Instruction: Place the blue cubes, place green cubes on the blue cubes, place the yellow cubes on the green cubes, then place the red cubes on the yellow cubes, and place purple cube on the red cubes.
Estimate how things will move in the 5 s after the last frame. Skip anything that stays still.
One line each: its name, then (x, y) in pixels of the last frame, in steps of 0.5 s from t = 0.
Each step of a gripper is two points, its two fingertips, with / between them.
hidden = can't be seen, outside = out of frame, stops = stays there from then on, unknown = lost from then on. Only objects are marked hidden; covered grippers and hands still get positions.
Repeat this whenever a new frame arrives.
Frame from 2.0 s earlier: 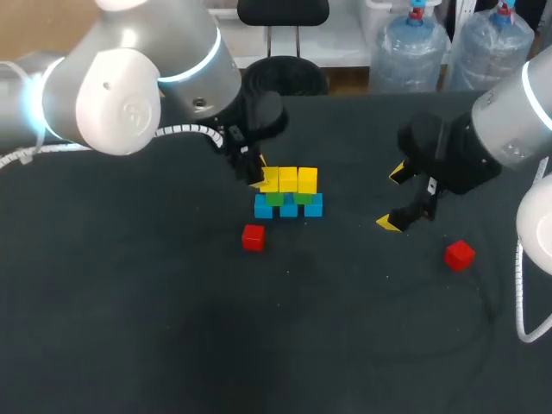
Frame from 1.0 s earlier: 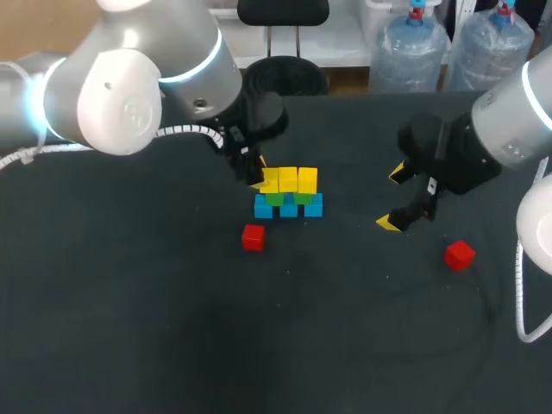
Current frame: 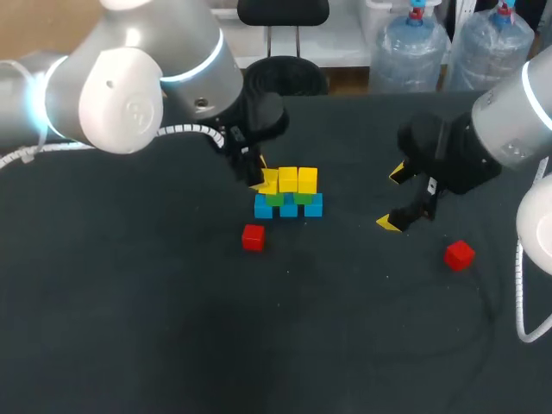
robot's left gripper: (261, 170)/(262, 185) (262, 168)/(263, 184) (262, 169)/(263, 182) (262, 167)/(264, 185) (263, 165)/(265, 184) (268, 155)/(268, 177) (244, 165)/(244, 172) (243, 179)/(243, 179) (250, 181)/(250, 181) (251, 180)/(251, 180) (255, 180)/(255, 180)

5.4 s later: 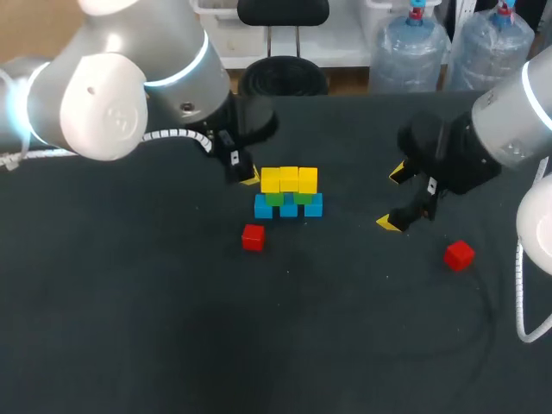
red cube: (253, 238) (253, 238) (253, 238) (253, 238) (253, 238) (253, 238) (253, 238) (253, 238) (254, 238) (247, 234) (233, 213)
robot's left gripper: (254, 180)/(254, 180) (249, 176)/(249, 176) (243, 184)/(243, 184) (242, 198)/(242, 220) (251, 199)/(247, 236) (252, 211)/(248, 242) (255, 214)/(246, 249) (253, 219)/(243, 250) (254, 223)/(247, 244) (248, 224)/(244, 238) (227, 206)/(227, 220)

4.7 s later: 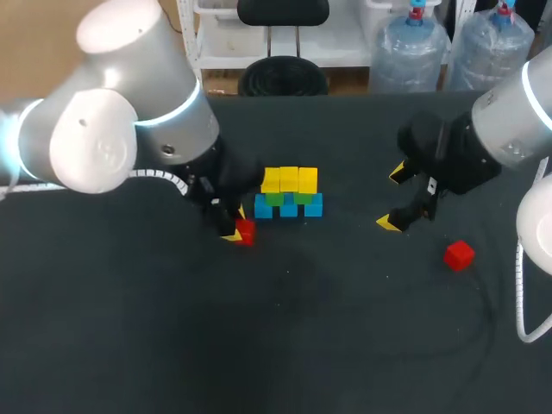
red cube: (244, 232) (226, 201) (230, 181) (250, 166) (269, 167) (277, 166) stops
robot's left gripper: (241, 222)/(237, 236) (219, 193)/(220, 207) (224, 172)/(224, 188) (243, 157)/(244, 172) (262, 159)/(263, 173) (270, 158)/(271, 172) stops

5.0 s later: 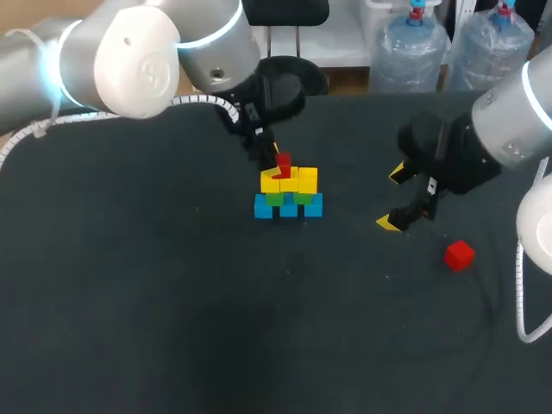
robot's left gripper: (274, 158)/(275, 171) (274, 158)/(274, 171) (274, 157)/(275, 171) (274, 156)/(275, 173) (274, 141)/(276, 175) (259, 124)/(261, 167) (218, 139)/(231, 187) (203, 145)/(224, 198) stops
robot's right gripper: (383, 223)/(395, 181) (383, 223)/(395, 181) (383, 223)/(395, 181) (383, 223)/(395, 181) (383, 223)/(395, 181) (383, 223)/(395, 181) (383, 223)/(395, 181) (383, 223)/(395, 181) (383, 223)/(395, 181) (389, 234)/(412, 198) (417, 254)/(444, 217)

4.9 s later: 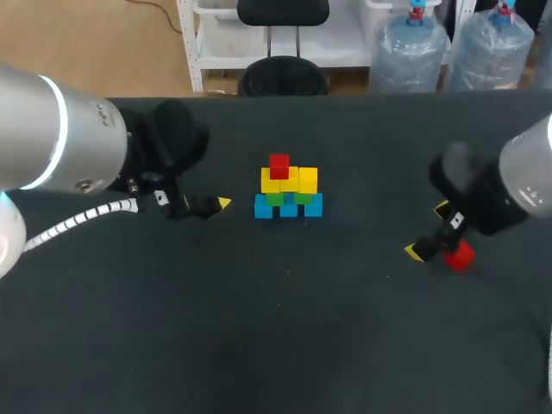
red cube: (459, 255) (459, 255) (459, 255) (459, 255) (459, 255) (459, 255) (457, 256) (447, 250) (438, 233) (420, 210) (395, 186)
robot's right gripper: (412, 252)/(440, 215) (431, 257)/(460, 219) (458, 270)/(492, 236) (460, 277)/(497, 247) (458, 277)/(493, 251) (457, 270)/(483, 252) (460, 267)/(473, 258) (448, 265)/(460, 254) (443, 244)/(452, 231) (431, 217)/(437, 202) (399, 194)/(405, 179)

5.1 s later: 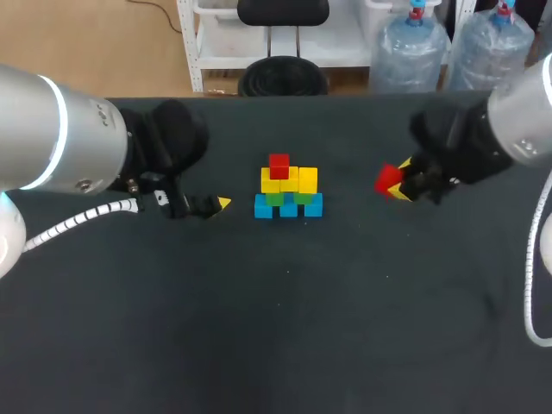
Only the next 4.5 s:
red cube: (390, 181) (371, 174) (353, 166) (334, 164) (319, 164) (313, 165) (307, 166) (304, 166) stops
robot's right gripper: (395, 191)/(401, 177) (369, 190)/(372, 174) (357, 172)/(358, 157) (343, 172)/(341, 159) (325, 170)/(323, 158) (319, 172)/(317, 161) (314, 173)/(313, 161) (312, 173)/(311, 161) stops

